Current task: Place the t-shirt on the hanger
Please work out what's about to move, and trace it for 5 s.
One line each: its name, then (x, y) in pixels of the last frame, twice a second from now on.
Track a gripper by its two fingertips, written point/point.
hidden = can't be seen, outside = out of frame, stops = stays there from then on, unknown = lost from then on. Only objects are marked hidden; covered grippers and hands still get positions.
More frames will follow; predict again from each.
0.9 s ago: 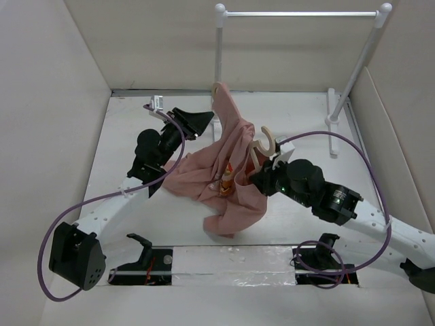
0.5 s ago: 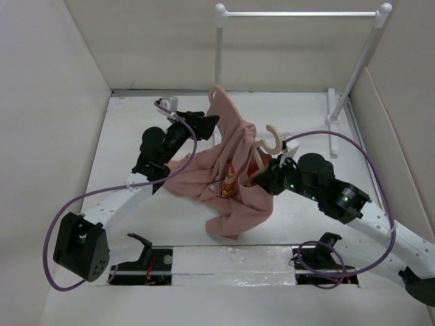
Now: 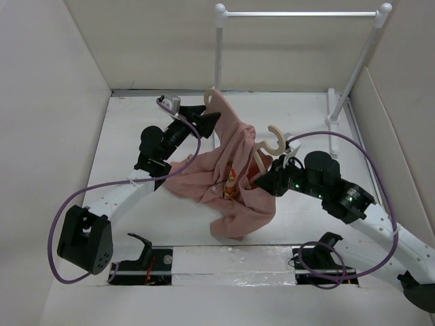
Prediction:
pink t-shirt: (228, 173) (230, 172) (232, 172) (234, 172) (233, 165) (242, 153) (260, 139) (278, 116) (298, 98) (308, 88) (310, 84)
beige wooden hanger: (250, 149) (251, 147) (255, 147) (258, 147) (265, 144) (279, 131) (292, 103) (311, 69) (331, 48) (342, 39) (347, 38)
robot's left gripper: (205, 106)/(217, 112) (209, 109)/(217, 113) (214, 112)/(217, 113) (208, 107)/(208, 107) (185, 75)/(185, 75) (184, 80)/(184, 80) (198, 115)/(201, 115) (219, 142)/(222, 143) (233, 181)/(236, 183) (237, 183)/(240, 185) (239, 184)/(242, 186)
robot's right gripper: (253, 180)/(255, 179) (255, 178)/(257, 177) (259, 176)/(261, 175) (261, 178)/(263, 177) (267, 186)/(268, 185) (287, 176)/(288, 174) (293, 152)/(295, 152) (314, 88)/(317, 88) (324, 66)/(326, 67) (329, 66)/(331, 67) (334, 64)/(336, 65)

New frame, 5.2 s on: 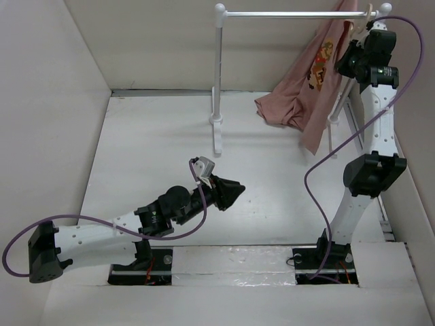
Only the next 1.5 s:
pink t-shirt: (312, 81) (312, 89) (311, 97) (312, 96)
beige wooden hanger: (351, 37) (347, 45) (344, 53) (344, 53)
robot's left gripper: (240, 183)/(242, 185) (240, 181)/(243, 183) (226, 169)/(236, 174) (178, 157)/(192, 159)
robot's right gripper: (338, 64)/(340, 64) (335, 63)/(353, 70) (333, 82)/(359, 90) (317, 165)/(340, 144)

